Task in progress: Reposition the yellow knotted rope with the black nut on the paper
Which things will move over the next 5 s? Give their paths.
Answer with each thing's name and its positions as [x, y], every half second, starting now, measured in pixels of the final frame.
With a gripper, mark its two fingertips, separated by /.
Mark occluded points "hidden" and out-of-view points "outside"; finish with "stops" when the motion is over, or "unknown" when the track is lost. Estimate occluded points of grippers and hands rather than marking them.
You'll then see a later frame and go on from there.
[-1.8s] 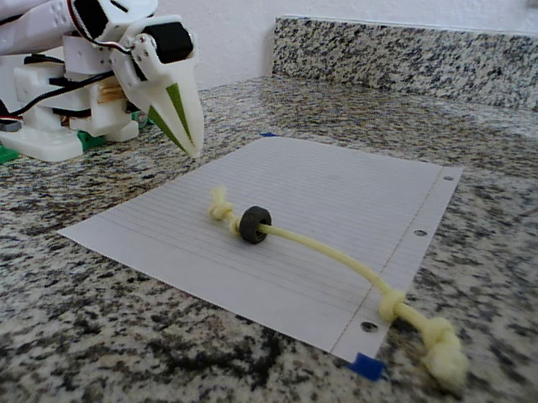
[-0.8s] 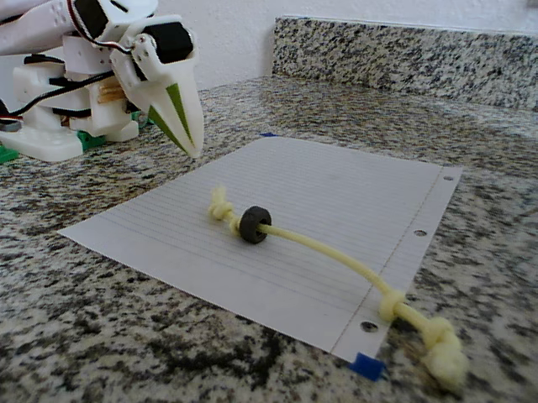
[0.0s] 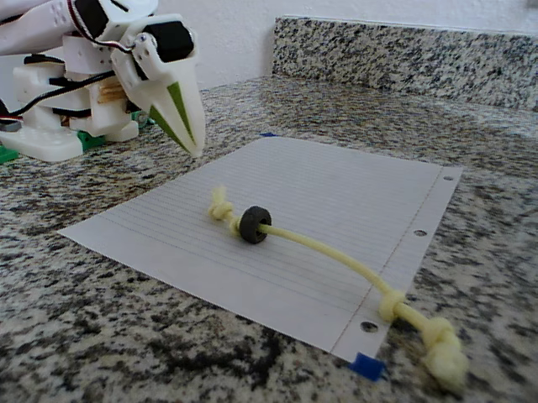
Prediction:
yellow knotted rope: [345, 269] [345, 269] [345, 269] [345, 269] [345, 269] [344, 268] [343, 268] [321, 244] [293, 215] [251, 185] [155, 151]
black hex nut: [255, 225] [255, 225] [255, 225] [255, 225] [255, 225] [255, 225] [255, 225] [251, 179] [247, 122] [230, 95] [166, 195]
white and green gripper: [194, 158]/[200, 156] [199, 148]/[208, 144] [203, 138]/[215, 133] [207, 140]/[225, 133] [208, 183]/[242, 176] [205, 203]/[239, 195] [202, 223]/[237, 214] [209, 169]/[238, 161] [219, 96]/[239, 89] [227, 39]/[240, 32] outside

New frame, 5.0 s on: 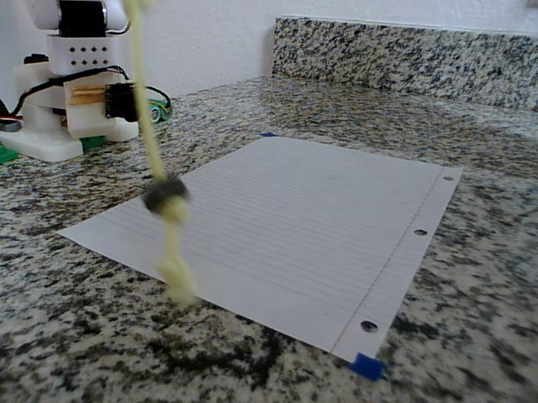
yellow knotted rope: [155, 151] [187, 160] [220, 169] [242, 177] [250, 184] [256, 190] stops
black hex nut: [166, 195] [193, 201] [220, 206] [240, 209] [251, 205] [259, 202] stops
white and green gripper: outside outside outside [259, 74]/[276, 49] [267, 85]/[297, 47] [267, 101]/[305, 56] [234, 141]/[267, 109] [214, 168]/[244, 148] [198, 191]/[225, 182] [194, 200]/[220, 199] [198, 200]/[225, 205]

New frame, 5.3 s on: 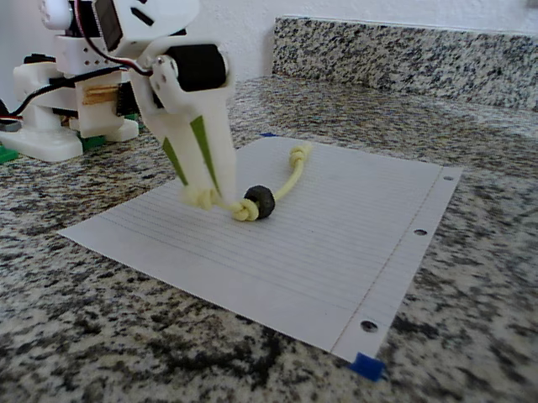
yellow knotted rope: [256, 191] [253, 190] [250, 190] [245, 182] [228, 138] [212, 94] [187, 65] [125, 97] [92, 116] [115, 136] [189, 170]
black hex nut: [259, 202] [260, 202] [259, 202] [254, 196] [234, 162] [214, 128] [185, 110] [120, 157] [87, 192] [105, 212] [170, 223]
white and green gripper: [200, 200]/[228, 209] [201, 201]/[220, 205] [199, 202]/[215, 204] [196, 202]/[211, 205] outside outside outside outside outside outside [254, 78]/[262, 65]

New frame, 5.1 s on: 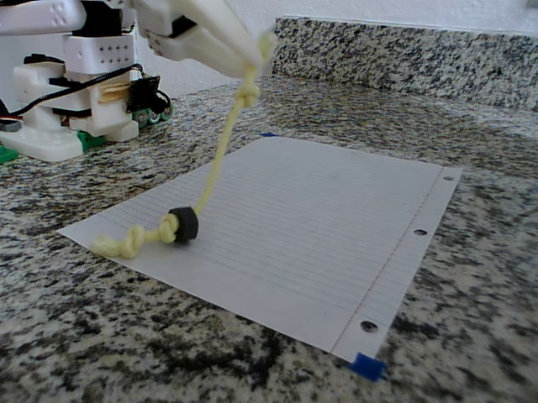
yellow knotted rope: [203, 176] [219, 179] [234, 182] [249, 186] [249, 186] [249, 186] [249, 186] [249, 185] [247, 185] [242, 184] [240, 184]
black hex nut: [182, 225] [196, 215] [209, 205] [223, 195] stops
white and green gripper: [254, 78]/[262, 65] [265, 79]/[272, 68] [275, 81]/[281, 71] [286, 82]/[290, 74] [297, 85]/[301, 78] [308, 88]/[313, 81] [302, 140]/[308, 136] [298, 180]/[305, 178] [302, 173]/[309, 172] [291, 169]/[299, 168] [287, 141]/[295, 139]

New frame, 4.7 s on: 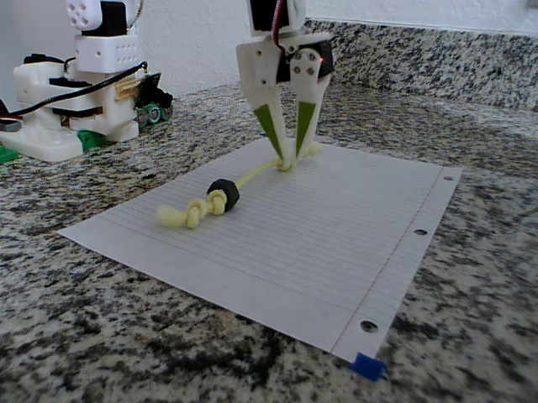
white and green gripper: [286, 168]/[293, 166] [289, 124]/[295, 121] [282, 93]/[288, 90] [236, 117]/[242, 114] [190, 140]/[196, 138] [178, 151]/[184, 149] [176, 158]/[181, 156] [173, 165]/[178, 163] stops

